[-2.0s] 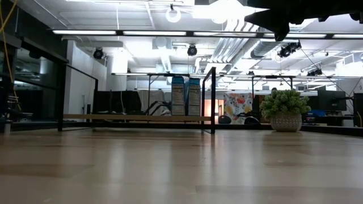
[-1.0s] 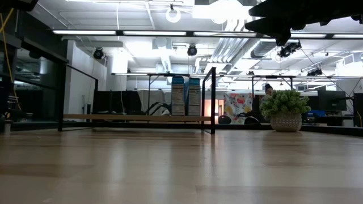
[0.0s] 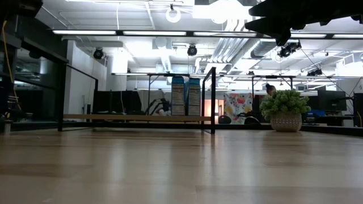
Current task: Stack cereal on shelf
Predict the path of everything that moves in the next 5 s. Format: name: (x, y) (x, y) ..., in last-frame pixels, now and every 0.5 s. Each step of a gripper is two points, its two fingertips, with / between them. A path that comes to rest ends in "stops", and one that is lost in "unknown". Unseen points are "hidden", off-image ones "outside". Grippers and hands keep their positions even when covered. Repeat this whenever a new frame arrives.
green Apple Jacks cereal box: hidden hidden hidden (20, 61) (48, 63) (94, 67) (112, 82) (105, 92) (102, 93) (103, 94) (104, 97)
robot's left gripper: outside outside outside (31, 55)/(3, 49) (121, 21)/(117, 19) (114, 55)/(120, 54) (112, 77)/(118, 77) (103, 82)/(110, 83) (102, 83)/(108, 84) (101, 83)/(109, 84) (102, 88)/(113, 90)

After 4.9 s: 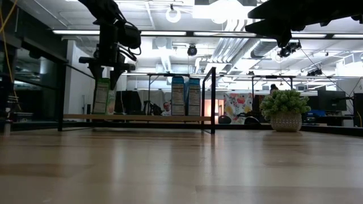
robot's left gripper: (100, 88)/(111, 90) (102, 87)/(113, 90) (101, 88)/(108, 89) (98, 88)/(107, 89) (108, 79)/(118, 80) (115, 70)/(125, 70) (147, 38)/(154, 32) outside outside outside outside
robot's right gripper: (247, 15)/(244, 28) (247, 15)/(244, 28) (247, 15)/(244, 28) (247, 15)/(244, 28) (247, 15)/(244, 28) (247, 17)/(245, 29) (246, 19)/(245, 31) (246, 7)/(244, 21) outside outside outside

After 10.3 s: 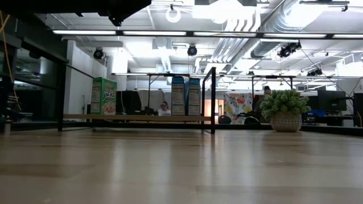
green Apple Jacks cereal box: hidden hidden hidden hidden (206, 11) (194, 39) (181, 67) (179, 84) (195, 86) (197, 76) (188, 61)
robot's left gripper: outside outside outside outside outside outside outside (122, 10)/(125, 1) (133, 3)/outside (149, 34)/(144, 26) (163, 51)/(162, 40)
robot's right gripper: outside outside outside outside outside/(209, 4) (171, 21)/(177, 27) (170, 66)/(177, 68) (168, 71)/(174, 74) (203, 59)/(205, 62) (192, 57)/(192, 61) (185, 41)/(185, 48)

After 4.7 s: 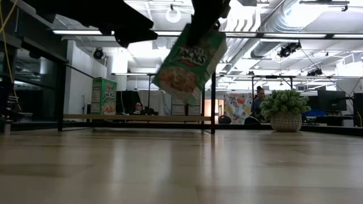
green Apple Jacks cereal box: (189, 64) (186, 59) (183, 56) (180, 54) (172, 49) (171, 48) (168, 51) (154, 56) (141, 56) (144, 28) (149, 13)
robot's left gripper: (158, 37)/(154, 27) (167, 49)/(164, 34) (173, 54)/(166, 38) (173, 48)/(163, 31) (174, 54)/(166, 39) (173, 52)/(168, 43) (170, 52)/(166, 46) (152, 55)/(148, 50) (142, 61)/(138, 57) (146, 16)/(142, 9) (152, 13)/(152, 5)
robot's right gripper: (187, 44)/(188, 51) (184, 41)/(184, 48) (178, 35)/(178, 43) (175, 34)/(176, 43) (165, 24)/(166, 34) (164, 22)/(166, 33) (181, 3)/(182, 21) (207, 16)/(206, 31) (243, 42)/(242, 44) (281, 52)/(282, 62) (235, 9)/(237, 23)

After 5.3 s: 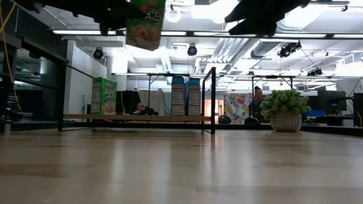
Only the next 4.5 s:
green Apple Jacks cereal box: (146, 20) (127, 57) (120, 84) (119, 93) stops
robot's left gripper: (142, 21)/(143, 16) (118, 57)/(124, 56) (117, 85)/(125, 85) (119, 91)/(126, 91) (118, 93)/(126, 93) (117, 90)/(129, 90) (122, 67)/(133, 64) (109, 32)/(112, 32) (95, 41)/(95, 41) (109, 24)/(109, 24)
robot's right gripper: (224, 21)/(228, 33) (208, 29)/(214, 38) (208, 28)/(213, 37) (207, 26)/(212, 37) (207, 26)/(212, 37) (208, 28)/(213, 38) (208, 29)/(213, 39) stops

